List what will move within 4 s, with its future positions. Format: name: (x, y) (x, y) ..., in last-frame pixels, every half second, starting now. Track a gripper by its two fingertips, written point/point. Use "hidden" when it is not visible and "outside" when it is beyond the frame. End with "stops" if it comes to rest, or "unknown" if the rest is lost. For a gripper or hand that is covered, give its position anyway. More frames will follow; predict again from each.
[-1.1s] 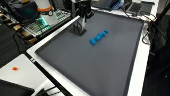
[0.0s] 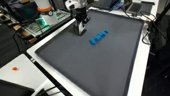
gripper: (83, 26)/(83, 27) (82, 28)/(83, 28) (83, 28)/(83, 28) (83, 29)/(83, 29) (80, 29)/(84, 30) (78, 24)/(87, 26) (73, 17)/(85, 18) (79, 6)/(92, 4) (90, 4)/(100, 1)

